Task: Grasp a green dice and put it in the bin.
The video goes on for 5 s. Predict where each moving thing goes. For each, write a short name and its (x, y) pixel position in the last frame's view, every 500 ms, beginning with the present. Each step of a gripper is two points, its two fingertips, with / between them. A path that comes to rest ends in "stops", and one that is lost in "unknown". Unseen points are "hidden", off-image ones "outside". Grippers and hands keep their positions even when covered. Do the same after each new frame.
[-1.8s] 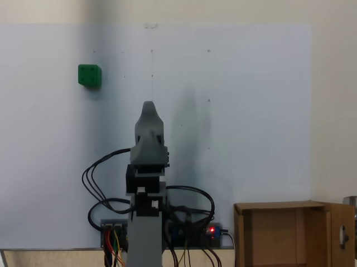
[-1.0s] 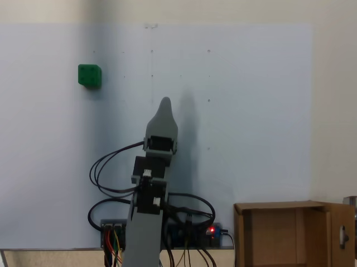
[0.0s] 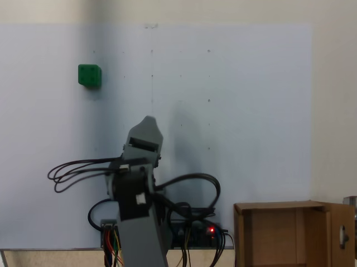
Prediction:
gripper: (152, 116)/(141, 144) (111, 95)/(108, 128) (106, 81)/(102, 112) (91, 71)/(87, 102) (90, 65)/(86, 95) (97, 62)/(92, 91) (93, 58)/(88, 86) (94, 57)/(89, 85) (93, 54)/(89, 81) (94, 58)/(90, 82) (95, 63)/(92, 83)

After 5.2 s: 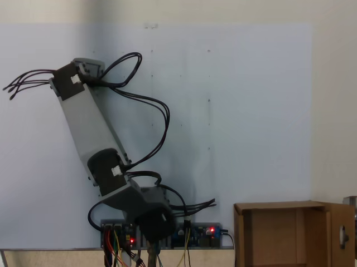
green dice: hidden hidden hidden (205, 85) (290, 211) (281, 223) (272, 235) (267, 244) (275, 240) (281, 237) hidden
gripper: (98, 71)/(95, 85) (92, 61)/(89, 77) (98, 60)/(93, 77) (221, 77)/(209, 90) (313, 214)/(293, 214) (304, 262)/(285, 258) (282, 256)/(265, 252) (275, 246)/(259, 243) (284, 238)/(268, 236) (313, 247)/(281, 238) (337, 254)/(301, 235)

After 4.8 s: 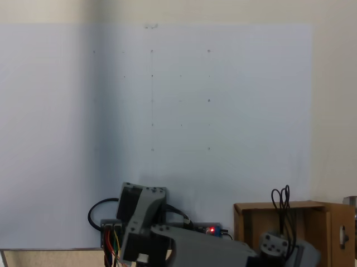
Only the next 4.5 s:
gripper: (323, 256)/(289, 241) (338, 193)/(300, 185) (258, 82)/(232, 99) (204, 64)/(189, 84) (175, 68)/(167, 81) (157, 72)/(152, 77) (175, 86)/(168, 89) (182, 94)/(174, 98) (180, 100)/(172, 105) (180, 102)/(172, 105)

